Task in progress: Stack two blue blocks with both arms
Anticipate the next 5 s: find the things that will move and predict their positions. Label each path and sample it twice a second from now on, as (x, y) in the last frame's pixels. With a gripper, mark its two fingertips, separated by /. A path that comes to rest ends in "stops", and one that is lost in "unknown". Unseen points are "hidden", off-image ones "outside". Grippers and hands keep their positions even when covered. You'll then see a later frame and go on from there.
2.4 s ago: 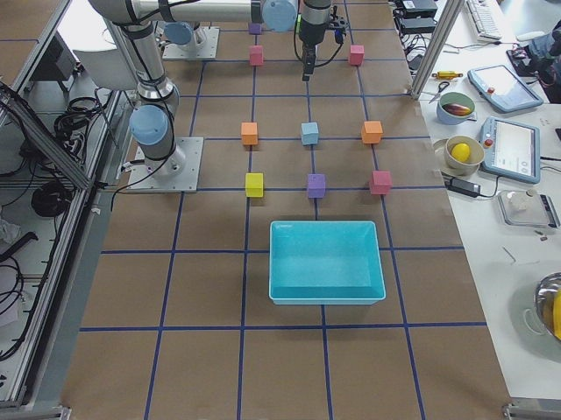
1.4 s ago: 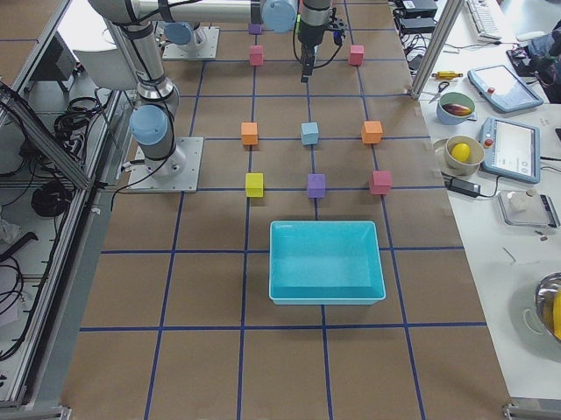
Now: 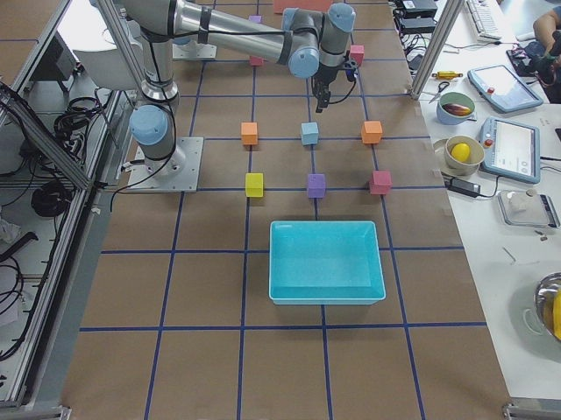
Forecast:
light blue block: (309, 133) (309, 133) (310, 133) (312, 133) (323, 122) (337, 107) (351, 91) (355, 88) stops
light blue block: hidden hidden hidden (310, 54) (310, 54) (310, 54) (310, 54) (316, 50) (324, 44) (332, 38) hidden
left gripper: (319, 113)/(318, 105) (316, 125)/(316, 117) (315, 132)/(314, 123) (314, 136)/(313, 128) (324, 126)/(323, 118) (338, 111)/(337, 103) (352, 96)/(351, 88) (355, 93)/(354, 85) (356, 94)/(355, 86) (356, 95)/(355, 86) (355, 90)/(355, 81)
right gripper: outside outside outside (317, 45)/(316, 38) (316, 48)/(315, 41) (314, 53)/(313, 46) (313, 57)/(312, 50) (318, 54)/(317, 47) (325, 48)/(324, 41) (332, 42)/(331, 35) outside

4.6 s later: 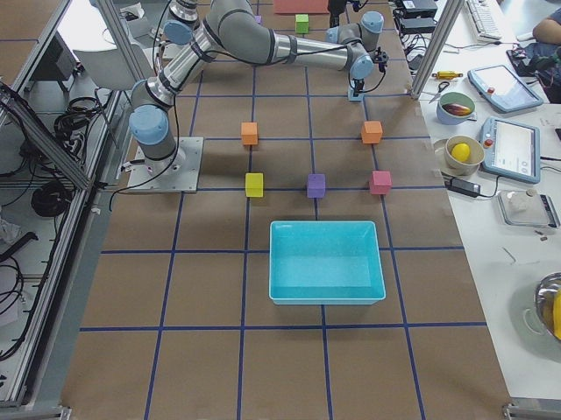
light blue block: (334, 37) hidden hidden hidden (359, 70) (358, 75) stops
left gripper: (356, 95)/(355, 87) (355, 88)/(354, 80) (348, 84)/(347, 76) (330, 86)/(330, 78) (313, 87)/(312, 80) (309, 82)/(308, 75) (307, 77)/(307, 70) stops
right gripper: (334, 40)/(333, 33) outside outside outside (360, 73)/(359, 66) (359, 79)/(358, 72) (358, 83)/(357, 75) (359, 81)/(358, 73) outside outside outside

